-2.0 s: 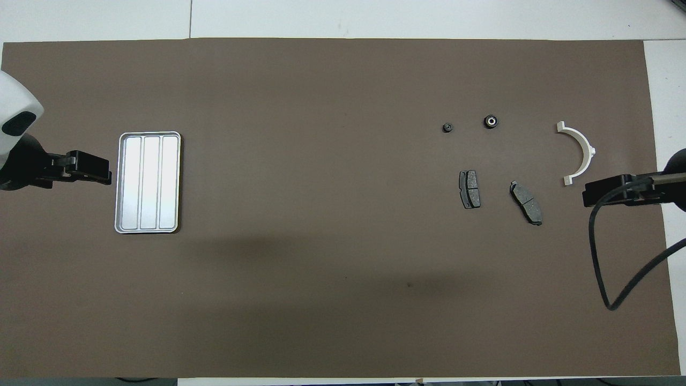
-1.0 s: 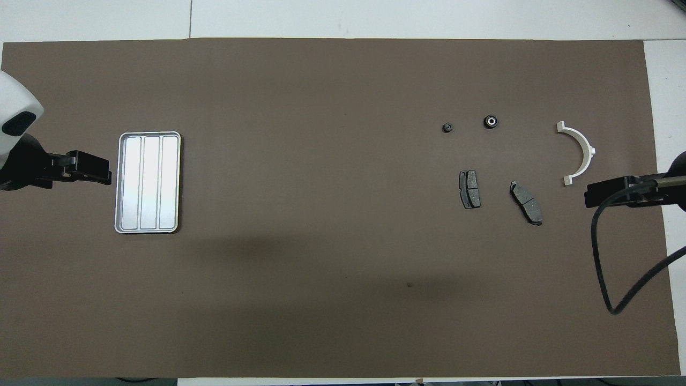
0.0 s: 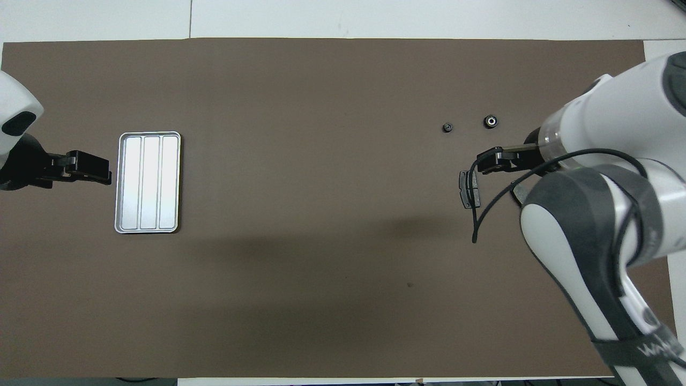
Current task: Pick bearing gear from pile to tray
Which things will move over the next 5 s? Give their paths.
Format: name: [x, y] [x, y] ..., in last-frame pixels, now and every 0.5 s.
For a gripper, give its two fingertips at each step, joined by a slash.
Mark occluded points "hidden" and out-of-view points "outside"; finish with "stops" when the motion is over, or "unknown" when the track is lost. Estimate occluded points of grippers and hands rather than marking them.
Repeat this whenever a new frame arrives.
robot's left gripper: [105, 177]/[49, 181] [105, 177]/[49, 181] [105, 177]/[49, 181] [105, 177]/[49, 181] [105, 178]/[49, 182] [109, 179]/[52, 182] [101, 177]/[45, 182] [100, 178]/[44, 183] [106, 176]/[51, 184] [112, 173]/[57, 182] [119, 175]/[65, 184]
robot's right gripper: [535, 167]/[486, 168] [490, 150]/[450, 148] [472, 136]/[435, 136] [471, 128]/[434, 127] [466, 128]/[430, 122] [463, 129]/[432, 123] [454, 127]/[439, 124] [451, 127]/[442, 125] [455, 138]/[445, 136] [333, 188]/[322, 182] [283, 209]/[275, 203]

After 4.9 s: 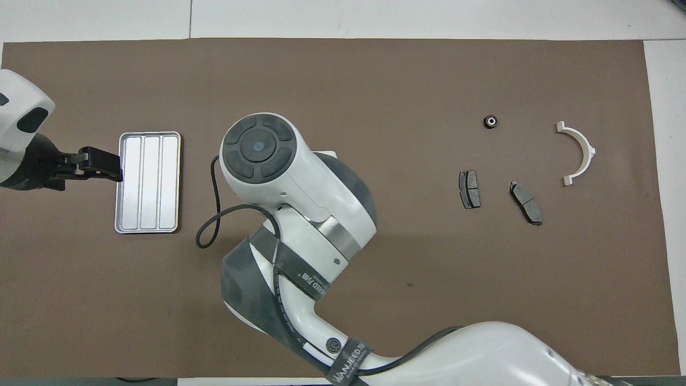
robot's left gripper: [117, 175]/[63, 184] [121, 176]/[68, 186] [122, 176]/[70, 186] [127, 176]/[75, 187] [202, 164]/[157, 183] [292, 180]/[253, 194] [304, 193]/[268, 207] [305, 195]/[271, 209] [302, 196]/[274, 208] [289, 200]/[280, 203] [260, 193]/[251, 196]
robot's right gripper: [290, 211]/[281, 205] [291, 203]/[284, 198] [295, 204]/[287, 198] [320, 205]/[295, 186] [439, 135]/[395, 122] [534, 107]/[491, 103] [522, 114]/[485, 110] [505, 120]/[470, 116] [501, 122]/[469, 119] [502, 122]/[470, 119] [497, 120]/[477, 118]

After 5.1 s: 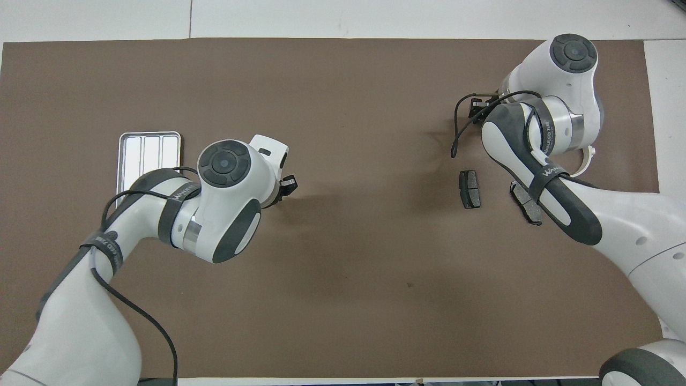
small black bearing gear: hidden [136, 186] [139, 196] [148, 209] [148, 211] [148, 211] hidden hidden [148, 211] stops
robot's left gripper: [231, 192]/[221, 195] [143, 189]/[133, 190] [146, 203]/[136, 204] [152, 206]/[138, 208] [161, 192]/[129, 197] [195, 187]/[157, 196] [230, 191]/[193, 202] [286, 198]/[250, 213] [324, 193]/[292, 209] [315, 196]/[297, 205] [269, 182]/[255, 188]
robot's right gripper: [495, 120]/[482, 118] [498, 124]/[484, 123] [464, 147]/[447, 146] [322, 199]/[308, 191] [312, 201]/[301, 194] [315, 200]/[301, 191] [344, 185]/[312, 163] [410, 148]/[374, 133] [467, 127]/[426, 123] [549, 126]/[503, 131] [637, 178]/[574, 184]

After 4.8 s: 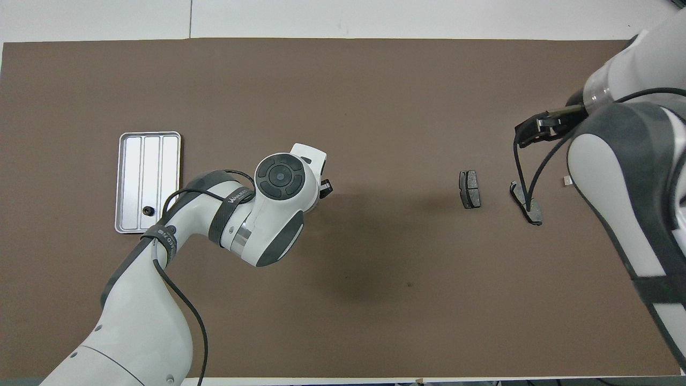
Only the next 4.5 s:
robot's left gripper: [306, 197]/[293, 203] [178, 167]/[163, 171] [156, 161]/[142, 163] [153, 166]/[139, 168] [154, 162]/[122, 166] [81, 166]/[23, 173] [82, 165]/[23, 171] [76, 177]/[16, 184] stops
robot's right gripper: [601, 152]/[545, 157] [639, 188]/[577, 194] [638, 188]/[576, 194] [642, 179]/[579, 185] [646, 174]/[582, 180] stops

